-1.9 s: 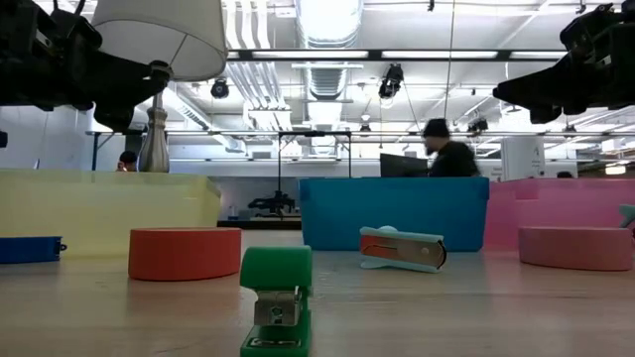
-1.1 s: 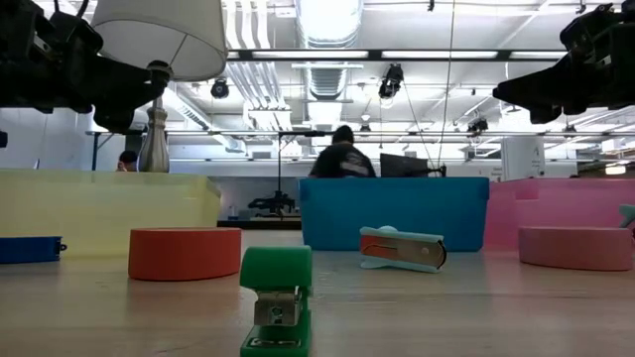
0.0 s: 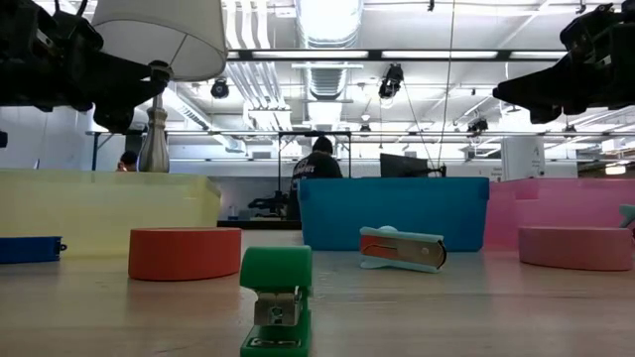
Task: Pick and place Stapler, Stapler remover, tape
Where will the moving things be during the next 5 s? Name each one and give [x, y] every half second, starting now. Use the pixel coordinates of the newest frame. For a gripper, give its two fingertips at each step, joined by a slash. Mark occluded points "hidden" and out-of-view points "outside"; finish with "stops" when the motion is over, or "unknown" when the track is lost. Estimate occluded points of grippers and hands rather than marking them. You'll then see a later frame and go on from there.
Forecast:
robot's left gripper: [162, 101]/[152, 88] [165, 76]/[152, 57] [184, 22]/outside [168, 30]/[146, 0] [108, 126]/[94, 98] outside [6, 209]/outside [51, 204]/[33, 199] [56, 227]/[25, 224] [46, 243]/[9, 247] [55, 227]/[22, 233]
robot's right gripper: [498, 90]/[494, 93] [498, 90]/[494, 93] [498, 90]/[494, 93] [497, 86]/[494, 90] [501, 40]/[498, 42] [498, 42]/[495, 47] [497, 42]/[495, 48] [497, 43]/[494, 49] [490, 59]/[487, 64] [486, 64]/[483, 68] [486, 64]/[483, 68]

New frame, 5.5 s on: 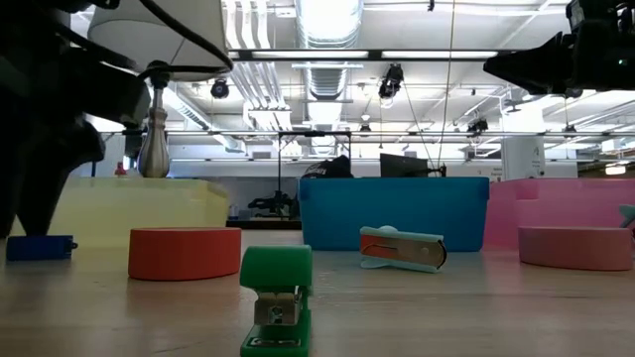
dark blue stapler: [41, 248] [41, 248] [41, 248] [88, 192] [135, 137] [176, 180] hidden hidden hidden hidden hidden
robot's left gripper: [36, 231]/[1, 232] [70, 229]/[40, 236] [58, 245]/[31, 254] [67, 231]/[56, 233] [142, 139]/[134, 141] [176, 173]/[174, 176] [181, 218]/[179, 221] [177, 216]/[173, 224] [207, 183]/[201, 189] [243, 119]/[238, 117] [251, 101]/[238, 95]
robot's right gripper: [486, 64]/[483, 68] [485, 65]/[483, 69] [485, 65]/[483, 69] [485, 65]/[483, 69] [485, 65]/[483, 69] [485, 65]/[483, 69] [485, 65]/[483, 69] [485, 65]/[483, 70] [486, 61]/[483, 68] [471, 40]/[463, 55] [462, 42]/[446, 57]

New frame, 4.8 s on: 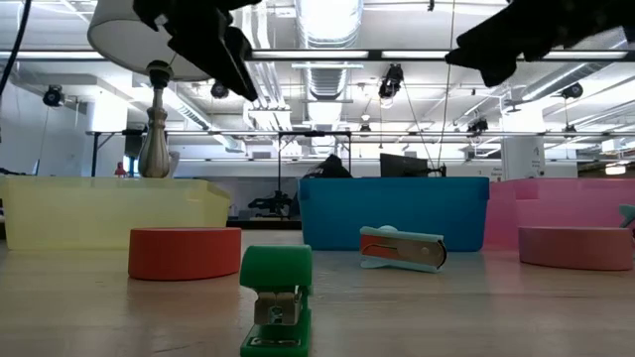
small yellow stapler: hidden hidden hidden hidden hidden [493, 130] [425, 111] [349, 92] [340, 89] [330, 83] [330, 82]
robot's left gripper: [251, 98]/[242, 92] [253, 104]/[241, 98] [263, 96]/[248, 93] [265, 92]/[248, 93] [265, 92]/[248, 92] [272, 85]/[261, 80] [293, 75]/[286, 65] [323, 69]/[323, 53] [334, 75]/[336, 64] [332, 79]/[335, 71] [331, 82]/[333, 77]
robot's right gripper: [457, 44]/[446, 59] [530, 72]/[494, 94] outside outside outside outside/[633, 178] [415, 118]/[412, 118] [357, 104]/[357, 105] [350, 100]/[350, 101] [339, 90]/[339, 91] [338, 90]/[338, 91]

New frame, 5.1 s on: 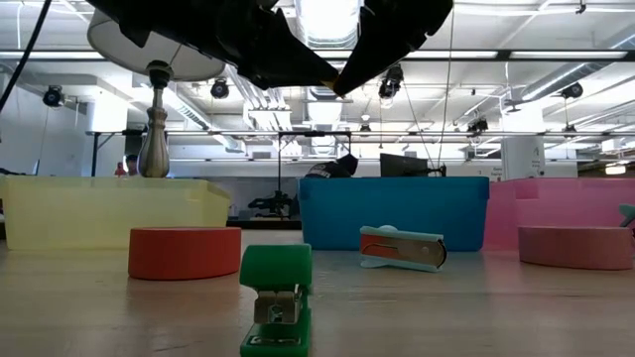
small yellow stapler: [330, 82] [330, 82] [328, 84] [323, 88] [223, 133] [149, 167] hidden hidden hidden hidden hidden
robot's left gripper: [331, 81]/[333, 77] [331, 81]/[332, 77] [331, 81]/[332, 78] [328, 83]/[329, 80] [225, 121]/[221, 120] [161, 184]/[159, 186] [161, 212]/[158, 214] [166, 207]/[160, 212] [186, 159]/[179, 161] [231, 100]/[217, 85] [232, 48]/[202, 27]
robot's right gripper: [338, 89]/[338, 90] [338, 89]/[338, 90] [340, 91]/[340, 92] [371, 105]/[370, 105] [382, 111]/[381, 111] [382, 111]/[380, 111] [381, 111]/[380, 111] [373, 106]/[373, 108] [377, 109]/[376, 112] [406, 118]/[400, 125] [395, 111]/[390, 119]

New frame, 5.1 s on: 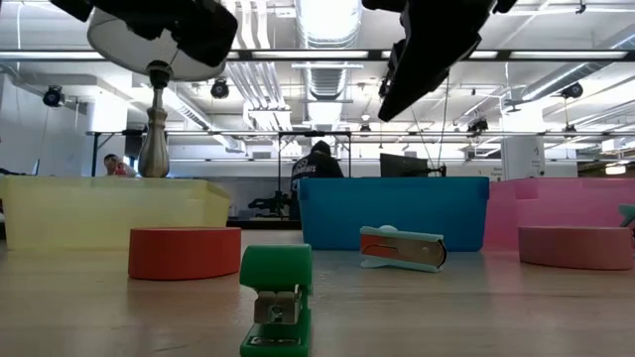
green stapler: [277, 302] [277, 302] [277, 302] [270, 302] [265, 302] [251, 263] [222, 162] [181, 119] [148, 166] hidden hidden
robot's left gripper: [231, 37]/[199, 15] [262, 42]/[220, 18] [290, 146]/[209, 129] [325, 265]/[223, 287] [296, 267]/[210, 286] [278, 271]/[234, 276] [250, 137]/[230, 133] [195, 85]/[191, 85] [145, 193]/[143, 195] [138, 203]/[136, 207] [135, 203]/[128, 210]
robot's right gripper: [388, 106]/[383, 115] [380, 99]/[377, 109] [383, 104]/[379, 113] [382, 105]/[379, 114] [383, 106]/[379, 114] [383, 107]/[380, 115] [388, 136]/[385, 140] [378, 141]/[377, 145] [367, 131]/[367, 136] stops

